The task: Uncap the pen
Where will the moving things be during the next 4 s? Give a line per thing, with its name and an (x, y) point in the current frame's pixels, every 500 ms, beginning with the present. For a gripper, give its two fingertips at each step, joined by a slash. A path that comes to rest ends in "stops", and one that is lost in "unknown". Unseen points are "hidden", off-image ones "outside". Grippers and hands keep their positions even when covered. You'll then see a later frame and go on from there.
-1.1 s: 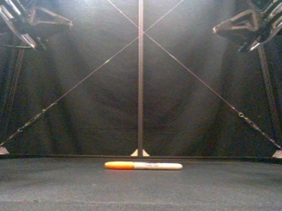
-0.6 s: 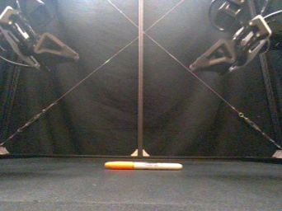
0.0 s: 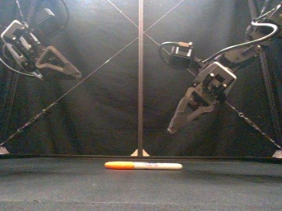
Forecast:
orange pen cap: (119, 165) (119, 165) (117, 150) (112, 113) (108, 89) (106, 83) (106, 82) (106, 80) (99, 80)
white marker pen body: (148, 166) (148, 166) (145, 152) (138, 117) (133, 95) (130, 89) (130, 88) (130, 83) (142, 84)
robot's left gripper: (72, 74)/(68, 68) (76, 80)/(66, 67) (77, 78)/(67, 65) (89, 77)/(83, 62) (96, 85)/(93, 72) (99, 85)/(97, 72) (103, 87)/(101, 75) (102, 84)/(101, 78) (94, 83)/(93, 76)
robot's right gripper: (174, 115)/(169, 120) (166, 139)/(161, 140) (167, 153)/(165, 152) (156, 112)/(156, 113) (152, 89)/(151, 90) (148, 84)/(148, 85) (148, 83)/(147, 84) (150, 82)/(150, 83) (165, 79)/(165, 80)

